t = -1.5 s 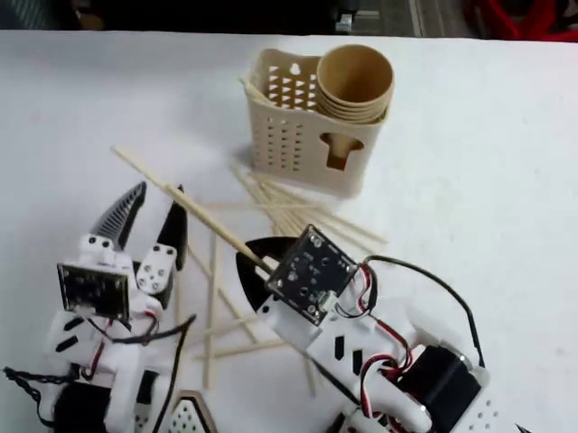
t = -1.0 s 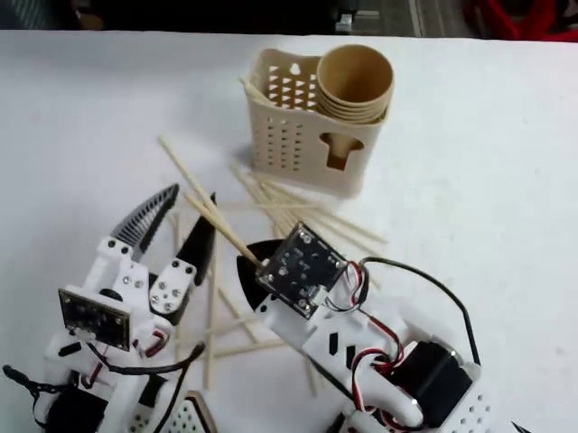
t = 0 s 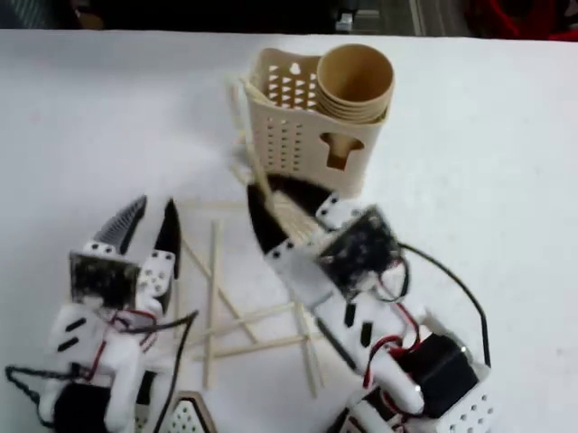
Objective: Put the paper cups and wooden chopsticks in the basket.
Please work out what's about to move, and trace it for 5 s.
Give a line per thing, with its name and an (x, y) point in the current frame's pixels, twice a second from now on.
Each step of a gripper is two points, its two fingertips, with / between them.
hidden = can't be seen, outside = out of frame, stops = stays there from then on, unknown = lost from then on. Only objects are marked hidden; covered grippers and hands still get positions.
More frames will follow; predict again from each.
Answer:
wooden chopstick: (253, 158) (263, 95) (273, 32) (260, 50) (274, 77) (279, 88) stops
wooden chopstick: (273, 203) (275, 128) (277, 52) (265, 63) (268, 94) (269, 106) stops
wooden chopstick: (320, 236) (320, 236) (320, 236) (320, 236) (320, 236) (320, 236) (318, 236) (309, 233) (315, 211) (302, 135) (272, 46)
wooden chopstick: (248, 206) (248, 206) (248, 206) (248, 206) (248, 206) (248, 206) (248, 208) (247, 225) (247, 239) (247, 245) (247, 245)
wooden chopstick: (278, 224) (278, 224) (278, 224) (278, 224) (278, 224) (278, 224) (276, 224) (266, 229) stops
wooden chopstick: (312, 245) (312, 245) (312, 245) (312, 245) (312, 245) (312, 245) (312, 245) (307, 257) (306, 262) stops
left gripper: (145, 195)/(172, 198) (150, 201)/(175, 203) (155, 207)/(179, 207) (158, 208)/(181, 210) (149, 209)/(172, 210) stops
right gripper: (250, 184)/(267, 175) (255, 107)/(275, 101) (260, 31)/(282, 27) (275, 69)/(312, 61) (282, 166)/(316, 152) (287, 235)/(320, 218) (291, 236)/(316, 222) (296, 227)/(305, 222) (300, 198)/(308, 192) (292, 135)/(303, 130) (265, 46)/(278, 42)

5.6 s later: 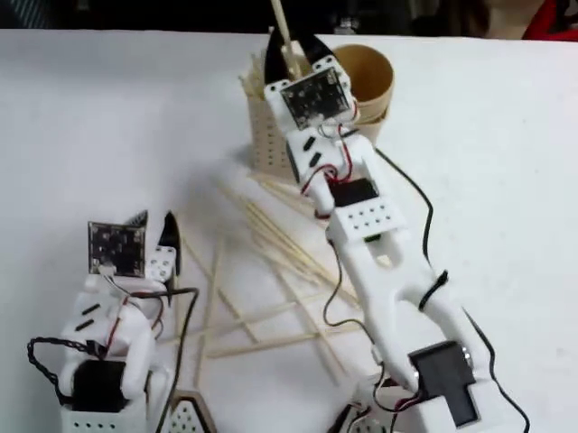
wooden chopstick: (284, 29) hidden (297, 131) stops
wooden chopstick: (213, 282) (213, 282) (213, 282) (213, 282) (199, 283) (182, 284) (168, 273) (166, 228) (190, 152) (230, 98) (265, 83)
wooden chopstick: (178, 294) (178, 294) (178, 294) (178, 294) (175, 293) (170, 293) (165, 281) (163, 237) (187, 163) (228, 110) (261, 91)
wooden chopstick: (210, 309) (210, 309) (210, 309) (210, 309) (201, 309) (191, 309) (184, 309) stops
wooden chopstick: (247, 245) (247, 245) (247, 245) (247, 245) (246, 249) (243, 254) stops
left gripper: (147, 210)/(170, 211) (147, 210)/(171, 210) (140, 212)/(174, 215) (147, 234)/(193, 240) (157, 238)/(193, 242) (167, 237)/(187, 239) (173, 222)/(183, 222) (174, 178)/(182, 179) (195, 104)/(204, 106) (237, 45)/(246, 47) (265, 50)/(274, 53)
right gripper: (276, 25)/(290, 23) (291, 96)/(325, 81) (318, 188)/(348, 179) (335, 200)/(364, 193) (338, 198)/(367, 192) (338, 198)/(367, 192) (338, 198)/(367, 192) (338, 198)/(367, 192) (340, 198)/(369, 192) stops

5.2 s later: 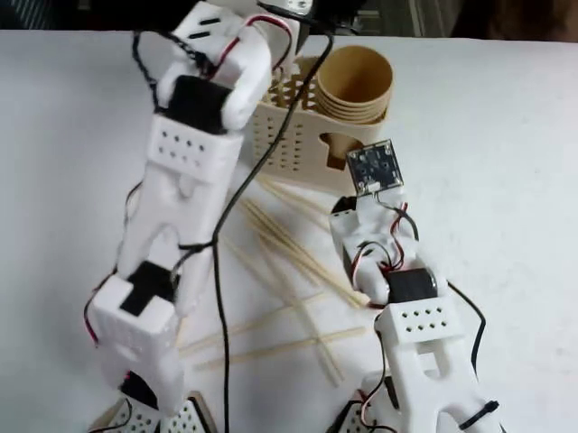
wooden chopstick: (278, 77) (288, 109) (293, 122) stops
wooden chopstick: (275, 83) (273, 107) (273, 117) stops
wooden chopstick: (301, 309) (301, 309) (301, 309) (301, 309) (301, 309) (301, 309) (302, 307) (305, 297) stops
left gripper: (276, 52)/(285, 55) (258, 46)/(280, 52) (191, 61)/(226, 67) (132, 113)/(168, 117) (105, 173)/(137, 174) (109, 201)/(137, 202) (112, 224)/(136, 225) stops
right gripper: (343, 198)/(372, 191) (343, 198)/(372, 191) (343, 198)/(372, 191) (334, 203)/(363, 195) (314, 216)/(343, 205) (279, 251)/(306, 235) (252, 278)/(277, 257) (256, 272)/(279, 253) (256, 267)/(278, 249) (253, 264)/(274, 246) (250, 268)/(270, 251)

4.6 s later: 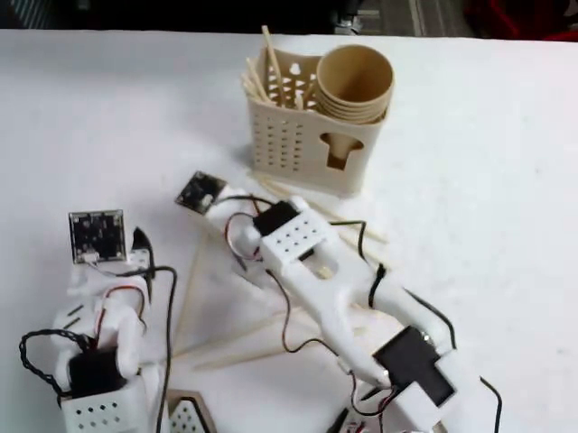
wooden chopstick: (242, 257) (244, 257) (251, 257) (248, 241) (238, 210) (221, 170) (226, 162) stops
wooden chopstick: (307, 290) (305, 293) (305, 293) (303, 282) (276, 240) (233, 176) (178, 218) (155, 235) stops
wooden chopstick: (305, 263) (305, 263) (305, 263) (305, 263) (305, 263) (305, 263) (305, 263) (305, 263) (303, 260) (294, 248) (281, 238)
right gripper: (252, 264)/(273, 246) (249, 269)/(269, 252) (252, 263)/(260, 256) (249, 245)/(257, 238) (236, 177)/(245, 170) (216, 76)/(227, 68) (236, 127)/(256, 112) (244, 207)/(270, 187) (254, 224)/(281, 205) (263, 229)/(282, 216) (258, 223)/(269, 215)

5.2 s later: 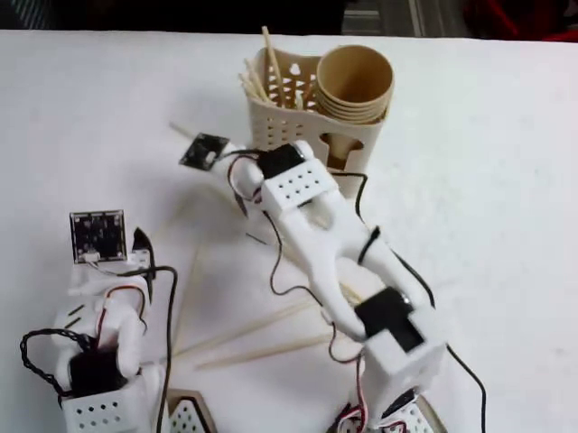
wooden chopstick: (298, 253) (298, 253) (298, 253) (298, 253) (298, 252) (297, 249) (293, 243) (282, 227) (273, 169) (268, 90) (269, 69)
wooden chopstick: (276, 236) (273, 236) (273, 236) (273, 236) (273, 236) (274, 230) (277, 223) (278, 217) stops
right gripper: (253, 218)/(262, 212) (233, 153)/(243, 145) (230, 133)/(246, 121) (243, 211)/(267, 193) (255, 244)/(280, 223) (263, 237)/(287, 218) (268, 231)/(281, 221) (256, 211)/(264, 204) (245, 148)/(255, 140) (240, 63)/(251, 56) (250, 43)/(267, 34)

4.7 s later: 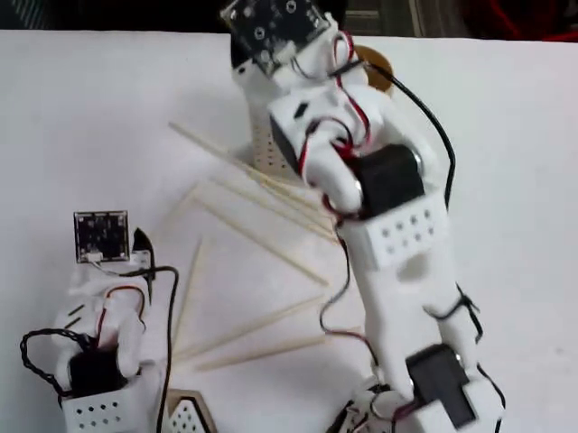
wooden chopstick: (260, 240) (260, 240) (260, 240) (260, 240) (260, 240) (260, 240) (260, 240) (255, 246) (249, 258) (247, 281) (247, 281)
wooden chopstick: (266, 59) (271, 76) (276, 94) stops
wooden chopstick: (279, 213) (279, 213) (279, 213) (279, 213) (279, 213) (277, 213) (275, 214) (266, 231) (257, 248) stops
wooden chopstick: (321, 209) (321, 209) (321, 209) (321, 209) (321, 209) (320, 210) (319, 211) (314, 237) (308, 263) stops
wooden chopstick: (325, 227) (325, 227) (325, 227) (325, 227) (325, 227) (325, 226) (325, 226) (320, 248) (312, 270) (306, 271) (307, 271)
right gripper: (238, 29)/(250, 22) (258, 53)/(279, 42) (284, 83)/(314, 69) (307, 171)/(332, 148) (334, 231)/(350, 200) (335, 233)/(350, 205) (337, 234)/(349, 210) (334, 254)/(342, 236) (329, 274)/(334, 261) (321, 276)/(325, 260) (308, 273)/(313, 258)

